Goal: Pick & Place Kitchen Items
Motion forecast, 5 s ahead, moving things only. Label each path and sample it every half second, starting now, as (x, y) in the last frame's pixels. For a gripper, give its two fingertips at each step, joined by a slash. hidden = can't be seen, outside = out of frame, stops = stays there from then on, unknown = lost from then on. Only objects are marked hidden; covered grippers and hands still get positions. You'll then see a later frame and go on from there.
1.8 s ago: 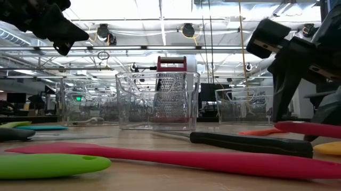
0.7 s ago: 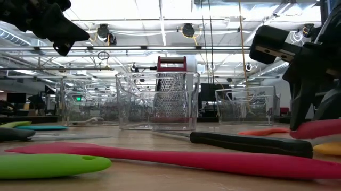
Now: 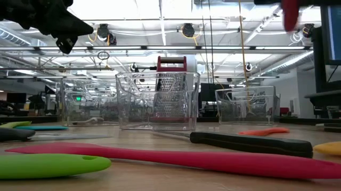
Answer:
small red silicone utensil: (290, 3) hidden hidden (177, 1) (177, 0) (176, 0) (168, 1) (162, 2) (160, 8) (151, 25) (131, 28)
robot's left gripper: (94, 31)/(94, 30) (112, 37)/(110, 30) (128, 16)/outside outside outside outside outside outside (179, 7)/(179, 5) (169, 40)/(169, 39) (145, 36)/(145, 35)
robot's right gripper: (283, 12)/(276, 13) outside outside (172, 3)/(171, 6) outside outside (169, 2)/(169, 5) (163, 17)/(163, 20) (164, 23)/(164, 26) (170, 34)/(169, 41) (182, 39)/(179, 47)

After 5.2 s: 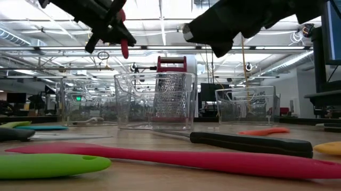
small red silicone utensil: (123, 29) (104, 59) (92, 82) (87, 99) (85, 105) (85, 109) (86, 114) (87, 118) stops
robot's left gripper: (135, 44)/(135, 43) (106, 79)/(107, 78) (97, 97)/(98, 97) (88, 114)/(89, 113) (86, 120)/(87, 119) (85, 120)/(87, 120) (84, 120)/(88, 120) (85, 115)/(96, 113) (95, 78)/(104, 71) (96, 59)/(100, 51) (105, 55)/(105, 47)
robot's right gripper: (190, 43)/(186, 51) (207, 53)/(201, 59) (209, 55)/(203, 62) stops

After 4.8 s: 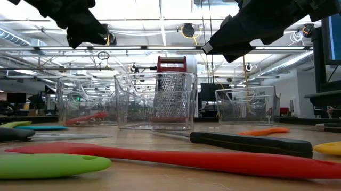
robot's left gripper: (108, 44)/(107, 35) (99, 61)/(99, 53) (86, 71)/(84, 63) (83, 75)/(81, 68) (84, 75)/(81, 68) (84, 74)/(81, 67) (84, 74)/(81, 67) (83, 74)/(80, 66) stops
robot's right gripper: (209, 56)/(203, 63) (226, 86)/(219, 90) (267, 94)/(262, 98) (314, 101)/(313, 103) (324, 104)/(322, 104) (340, 120)/(340, 116) (333, 122)/(334, 117) (327, 123)/(329, 118) (340, 148)/outside (338, 146)/(339, 145) (326, 134)/(329, 134)

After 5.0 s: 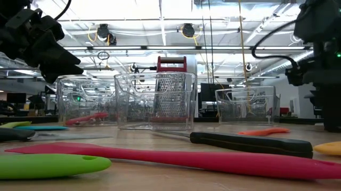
black-handled knife: (329, 126) hidden hidden hidden hidden (242, 35) (242, 32) (239, 13) (233, 0) hidden hidden
robot's left gripper: (84, 72)/(81, 64) (84, 72)/(80, 63) (84, 71)/(81, 63) (85, 69)/(81, 61) (85, 69)/(81, 61) (85, 69)/(81, 60) (88, 60)/(84, 50) (94, 34)/(88, 21) (109, 33)/(104, 19) (135, 5)/outside outside
robot's right gripper: (326, 134)/(329, 134) (278, 62)/(276, 68) outside outside (240, 19)/(239, 24) (241, 44)/(243, 46) (234, 40)/(235, 43) (237, 9)/(235, 15) outside outside outside

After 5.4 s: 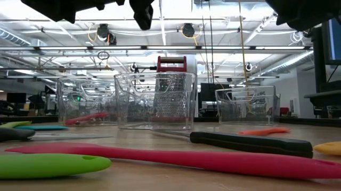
black-handled knife: hidden hidden hidden hidden hidden hidden hidden hidden (159, 2) (174, 15) (166, 36)
robot's left gripper: outside outside outside outside outside outside outside outside outside (183, 27)/(182, 18) (175, 38)/(177, 32)
robot's right gripper: outside outside outside outside outside outside outside outside outside (189, 23)/(183, 37) (244, 8)/(233, 24)

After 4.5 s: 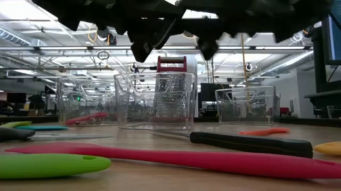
black-handled knife: (174, 15) (166, 36) (158, 57) (160, 73) (160, 80) (155, 83) (154, 90) (154, 97) (152, 92) (153, 97) (153, 108)
robot's left gripper: (183, 27)/(182, 18) (175, 38)/(177, 32) (158, 72)/(162, 68) (158, 86)/(162, 82) (159, 89)/(162, 86) (149, 91)/(153, 88) (146, 100)/(150, 97) (148, 107)/(151, 104) (147, 100)/(151, 97) (146, 104)/(150, 101) (142, 105)/(149, 102)
robot's right gripper: (189, 23)/(183, 37) (244, 8)/(233, 24) outside/(242, 14) outside/(242, 14) outside/(241, 12) stops

